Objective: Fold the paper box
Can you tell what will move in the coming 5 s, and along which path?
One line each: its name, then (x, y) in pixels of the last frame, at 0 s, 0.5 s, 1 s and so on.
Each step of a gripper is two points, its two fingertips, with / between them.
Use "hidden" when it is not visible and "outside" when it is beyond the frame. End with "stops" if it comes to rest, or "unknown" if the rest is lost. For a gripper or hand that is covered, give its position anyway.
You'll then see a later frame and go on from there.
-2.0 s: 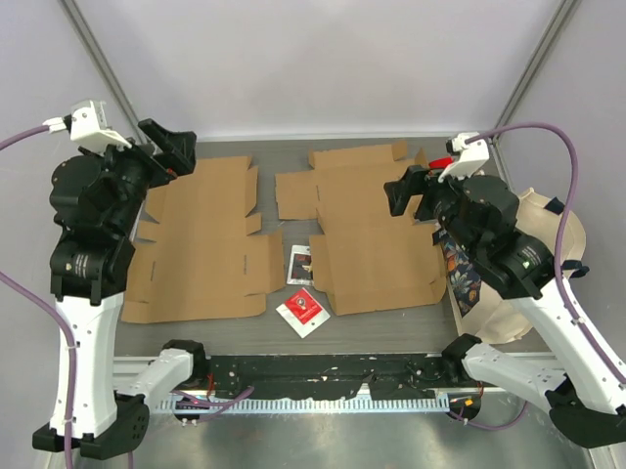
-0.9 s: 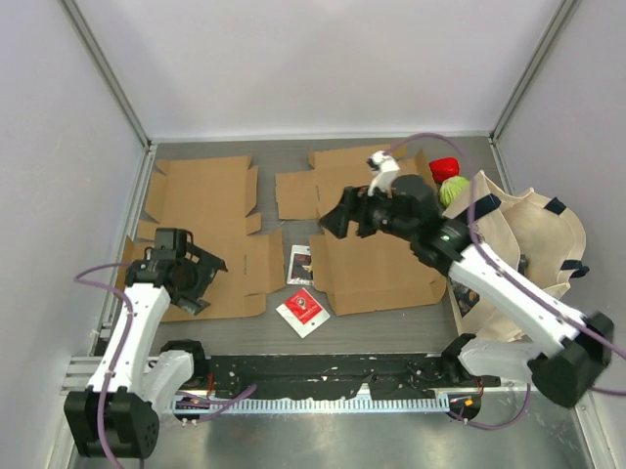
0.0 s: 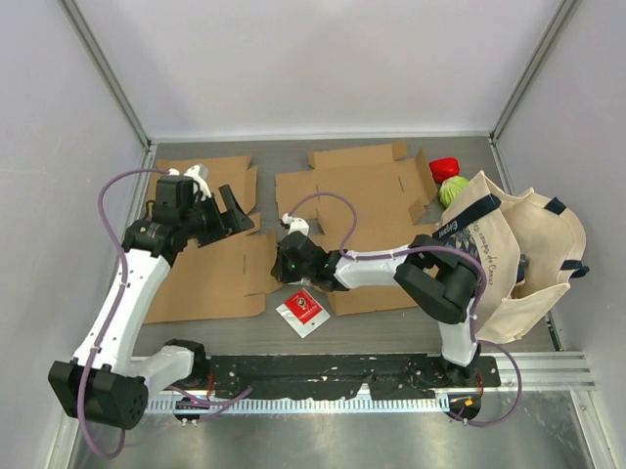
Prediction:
brown cardboard box blank: (201, 239) (203, 247) (240, 221) (245, 231) (245, 247) (248, 253) (248, 251) (247, 227) (250, 206) (247, 199) (254, 191)
robot's left gripper: (226, 234)/(252, 223) (228, 210)/(254, 202) (220, 129)/(251, 128) (272, 142)/(286, 155) (286, 161)/(294, 175) (289, 172)/(290, 175) (283, 167)/(283, 167) (256, 131)/(256, 131) (239, 113)/(239, 113) (229, 105)/(229, 105) (219, 119)/(223, 114)
robot's right gripper: (275, 271)/(276, 271) (279, 245)/(280, 244) (305, 191)/(305, 191) (312, 202)/(313, 202) (310, 201)/(310, 201) (311, 191)/(311, 189) (335, 190)/(352, 186) (319, 223)/(331, 219) (334, 193)/(346, 185) (323, 179)/(329, 170) (322, 153)/(322, 153)

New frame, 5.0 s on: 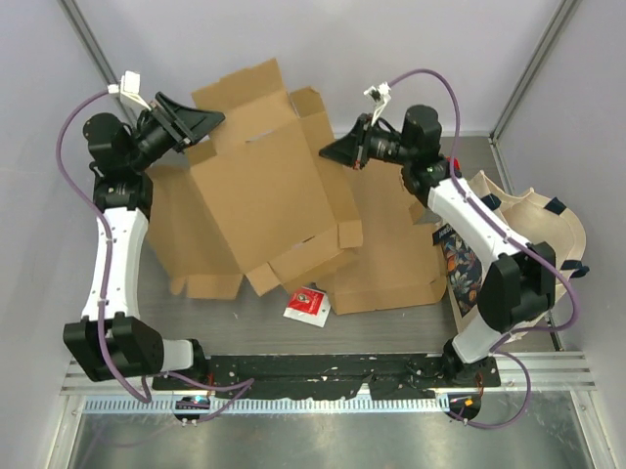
brown cardboard box blank: (254, 191) (268, 208) (270, 225) (275, 221) (273, 209) (264, 204) (259, 203) (250, 206) (249, 211) (242, 211) (238, 218)
robot's left gripper: (218, 120)/(223, 114) (205, 140)/(224, 134) (272, 117)/(287, 111) (294, 117)/(306, 113) (292, 160)/(306, 155) (215, 145)/(226, 140) (225, 179)/(234, 174) (191, 145)/(204, 138) (211, 169)/(219, 164) (217, 170)/(235, 155) (236, 160)/(241, 136)
robot's right gripper: (322, 152)/(322, 152) (322, 162)/(323, 162) (326, 167)/(326, 167) (327, 162)/(328, 162) (320, 152)/(321, 152) (316, 153)/(316, 153) (307, 154)/(307, 154) (297, 156)/(297, 156) (290, 155)/(291, 155) (279, 154)/(279, 154) (267, 158)/(267, 158)

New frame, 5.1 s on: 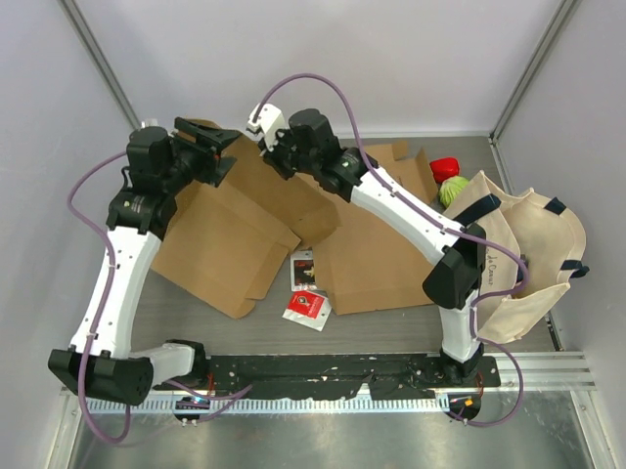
brown cardboard box blank: (238, 219) (236, 228) (219, 220) (203, 212) (202, 188) (210, 161) (214, 170) (233, 225) (236, 230) stops
robot's left gripper: (234, 157)/(238, 132) (235, 164)/(241, 142) (237, 159)/(237, 158) (196, 149)/(197, 149) (181, 121)/(181, 120) (140, 87)/(140, 86) (153, 99)/(153, 98) (194, 167)/(194, 167) (195, 173)/(195, 172) stops
robot's right gripper: (265, 159)/(266, 159) (258, 165)/(258, 164) (250, 169)/(251, 167) (256, 175)/(278, 157) (288, 151)/(318, 145) (301, 153)/(328, 142) (301, 143)/(331, 129) (263, 158)/(294, 145) (247, 177)/(266, 191) (246, 169)/(251, 192) (243, 165)/(243, 169)

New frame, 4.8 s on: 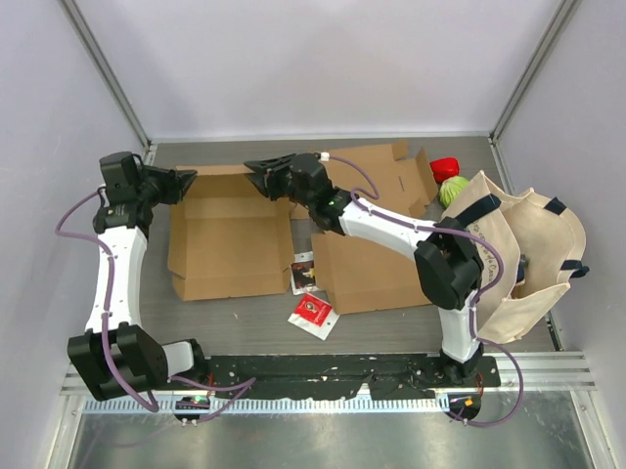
brown cardboard box blank: (233, 230) (232, 229) (230, 217) (231, 212) (233, 214) stops
dark packet with white border: (305, 273) (309, 269) (310, 263) stops
robot's left gripper: (195, 173)/(195, 172) (179, 199)/(189, 177) (155, 226)/(166, 211) (167, 225)/(168, 223) (185, 207)/(187, 203) (182, 213)/(186, 206) (142, 214)/(159, 194) (160, 234)/(176, 216) (195, 235)/(195, 234) (180, 250)/(180, 250) (177, 247)/(180, 237)
robot's right gripper: (246, 164)/(247, 173) (241, 166)/(241, 166) (248, 158)/(248, 158) (254, 152)/(254, 152) (252, 153)/(252, 153) (253, 164)/(253, 164) (252, 164)/(252, 164) (251, 162)/(251, 162) (254, 155)/(254, 156) (253, 160)/(253, 161) (253, 160)/(253, 161)

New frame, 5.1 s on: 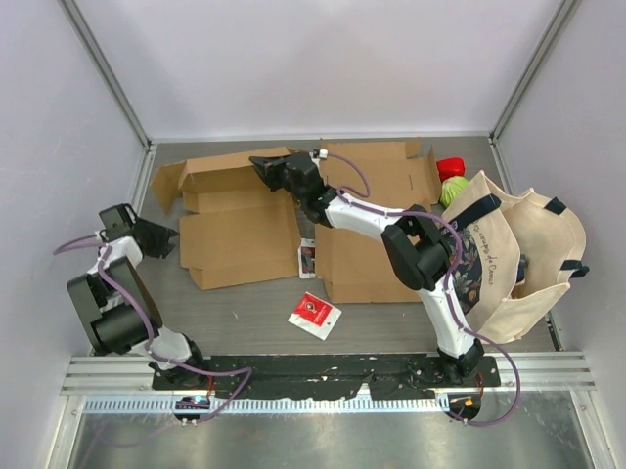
brown cardboard box blank: (235, 215) (237, 215) (239, 216) (242, 219) (256, 225) (256, 225) (255, 224) (254, 223) (253, 222) (253, 219) (250, 214)
robot's left gripper: (174, 244)/(177, 233) (153, 199)/(169, 185) (172, 191)/(172, 191) (181, 198)/(181, 197) (195, 219)/(196, 218) (193, 216)/(201, 209) (172, 224)/(177, 219) (202, 214)/(212, 205) (176, 215)/(196, 204) (187, 209)/(199, 205) (188, 202)/(205, 197)

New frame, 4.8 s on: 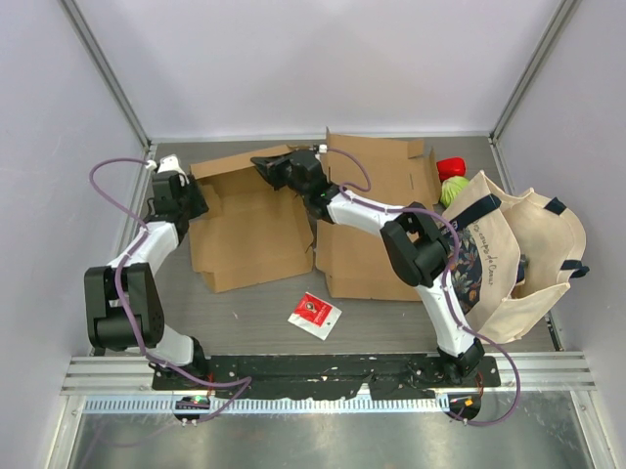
brown cardboard box blank: (251, 216) (248, 212) (249, 213) (250, 215) (249, 213) (249, 213) (249, 212) (247, 208) stops
robot's left gripper: (190, 205)/(203, 200) (195, 196)/(200, 194) (188, 205)/(199, 199) (203, 229)/(205, 227) (212, 206)/(213, 204) (205, 206)/(207, 202) (198, 213)/(200, 210) (207, 192)/(210, 190) (203, 193)/(213, 184) (201, 196)/(212, 181) (186, 203)/(198, 189)

